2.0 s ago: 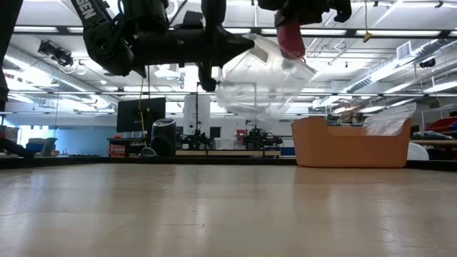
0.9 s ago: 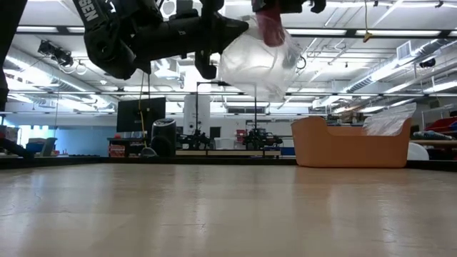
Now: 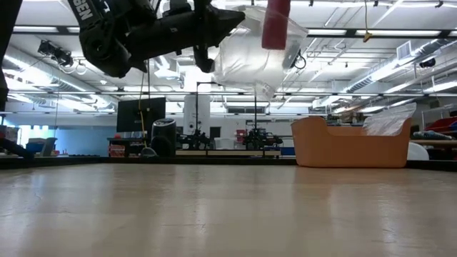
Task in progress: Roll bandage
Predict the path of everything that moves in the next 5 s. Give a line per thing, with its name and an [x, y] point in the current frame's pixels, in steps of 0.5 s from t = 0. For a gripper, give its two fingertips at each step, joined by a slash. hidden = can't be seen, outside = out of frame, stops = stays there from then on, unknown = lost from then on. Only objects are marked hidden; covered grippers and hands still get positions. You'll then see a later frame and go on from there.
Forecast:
red bandage roll: [276, 19] [249, 32] [244, 23] [244, 13] [253, 11] [251, 42] [239, 62] [235, 75] [253, 104] [226, 122] [231, 119]
clear zip bag: [258, 51] [237, 60] [232, 46] [232, 39] [248, 36] [253, 48] [243, 56] [234, 69] [251, 95] [233, 110] [236, 109]
robot's left gripper: [243, 16]/[243, 16] [216, 29]/[216, 29] [215, 10]/[215, 10] [213, 1]/[213, 1] outside [224, 28]/[224, 28] [219, 27]/[219, 27] [215, 32]/[215, 32] [224, 56]/[224, 56] [219, 70]/[219, 70] [221, 68]/[221, 68]
robot's right gripper: outside [291, 3]/[300, 13] [276, 15]/[282, 23] [263, 14]/[265, 17] outside [268, 16]/[268, 16] [269, 28]/[269, 28] [269, 57]/[269, 57] [285, 66]/[285, 66] [284, 39]/[286, 50] [237, 31]/[242, 39]

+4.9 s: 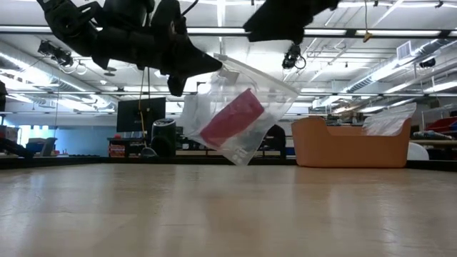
red bandage roll: [232, 119] [225, 117] [218, 115] [211, 113] [228, 111] [231, 105] [234, 99] [235, 97] [260, 116] stops
clear zip bag: [237, 109] [230, 107] [223, 105] [216, 104] [231, 101] [233, 96] [235, 90] [236, 87] [263, 104] stops
robot's left gripper: [221, 66]/[221, 66] [221, 68]/[221, 68] [222, 64]/[222, 64] [223, 57]/[223, 57] [223, 53]/[223, 53] [223, 51]/[223, 51] [224, 44]/[224, 44] [224, 40]/[224, 40] [224, 36]/[224, 36] [227, 58]/[228, 51] [238, 55]/[238, 48]
robot's right gripper: [246, 28]/[249, 38] [221, 50]/[226, 54] [225, 59]/[226, 60] [241, 69]/[241, 69] [246, 51]/[248, 53] [237, 46]/[240, 48] [236, 47]/[238, 49] [236, 47]/[236, 48] [253, 61]/[253, 61] stops

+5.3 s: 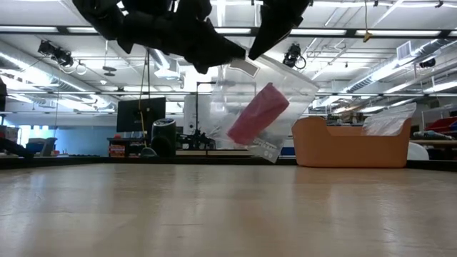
red bandage roll: [258, 114] [249, 114] [240, 111] [247, 103] [250, 100] [251, 99] [250, 98] [252, 94] [253, 90] [255, 86] [256, 85]
clear zip bag: [262, 102] [254, 101] [246, 99] [251, 91] [254, 89] [254, 87] [253, 86] [256, 82] [258, 77] [259, 74] [259, 73]
robot's left gripper: [244, 56]/[244, 51] [245, 56]/[245, 56] [246, 54]/[246, 54] [245, 42]/[245, 42] [245, 44]/[245, 44] [246, 42]/[246, 42] [246, 40]/[246, 40] [246, 37]/[246, 37] [246, 36]/[246, 36] [247, 31]/[247, 31] [247, 31]/[247, 31]
robot's right gripper: [251, 58]/[251, 58] [255, 59]/[255, 60] [260, 61]/[260, 61] [265, 62]/[265, 65] [262, 26]/[264, 34] [258, 42]/[259, 44] [269, 48]/[269, 49] [289, 56]/[289, 57] [310, 61]/[310, 61] [318, 61]/[317, 64] [287, 24]/[287, 33]

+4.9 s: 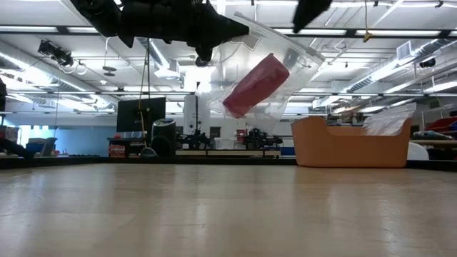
red bandage roll: [256, 86] [258, 84] [269, 78] [319, 77] [339, 93] [348, 114] [356, 133] [357, 142] [356, 145] [357, 146] hidden
clear zip bag: [259, 73] [260, 72] [275, 66] [321, 70] [340, 88] [350, 110] [360, 126] [361, 133] [363, 136] [366, 137] [344, 137]
orange plastic bin: [351, 143] [351, 143] [351, 143] [351, 143] [351, 143] [351, 143] [351, 143] [351, 143] [351, 143] [351, 143] [321, 143]
stack of clear plastic bags: [386, 128] [386, 128] [386, 128] [386, 128] [386, 128] [386, 128] [386, 128] [386, 128] [386, 128] [386, 128] [359, 127]
robot's left gripper: [247, 31]/[247, 31] [247, 28]/[247, 28] [225, 64]/[227, 64] [204, 72]/[206, 71] [203, 73]/[205, 72] [204, 73]/[206, 71] [204, 73]/[206, 71] [204, 73]/[206, 71] [203, 76]/[205, 74] [193, 59]/[193, 58] [189, 64]/[189, 63]
robot's right gripper: [298, 26]/[298, 35] [274, 41]/[274, 42] [281, 36]/[281, 36] [313, 46]/[313, 46] [348, 62]/[348, 62] [355, 88]/[355, 88] [364, 103]/[364, 103] [357, 113]/[358, 113] [335, 98]/[345, 99] [317, 117]/[317, 117] [273, 130]/[273, 130]

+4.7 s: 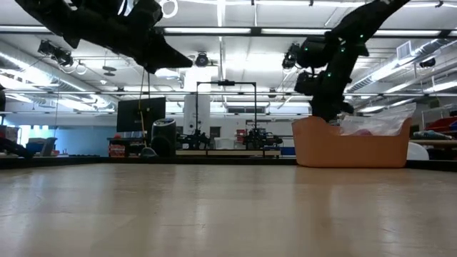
clear zip bag: [366, 137] [328, 138] [303, 138] [303, 138] [276, 139] stops
orange plastic bin: [351, 143] [302, 143] [276, 143] [276, 143] [247, 143] stops
stack of clear plastic bags: [386, 128] [341, 126] [313, 126] [313, 126] [286, 126] stops
robot's left gripper: [191, 64]/[191, 64] [188, 65]/[188, 65] [175, 56]/[175, 56] [172, 63]/[172, 63] [170, 63]/[170, 62] [184, 23]/[184, 23] [146, 55]/[146, 55] [121, 66]/[121, 66] [122, 71]/[122, 71] [126, 79]/[126, 79] [127, 78]/[126, 78]
robot's right gripper: [314, 131]/[314, 132] [247, 129]/[247, 129] [255, 81]/[255, 81] [343, 113]/[343, 113] [305, 115]/[305, 115] [300, 63]/[300, 63] [332, 73]/[332, 73] [349, 79]/[349, 79] [353, 82]/[353, 82] [348, 97]/[348, 97] [355, 72]/[355, 72]

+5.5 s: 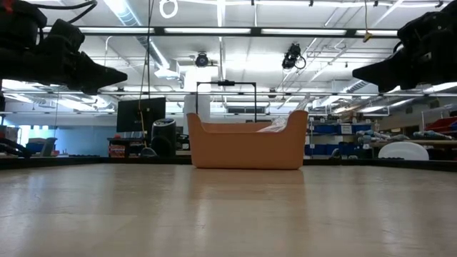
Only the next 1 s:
robot's left gripper: [126, 79]/[125, 78] [126, 69]/[126, 69] [126, 69]/[126, 69]

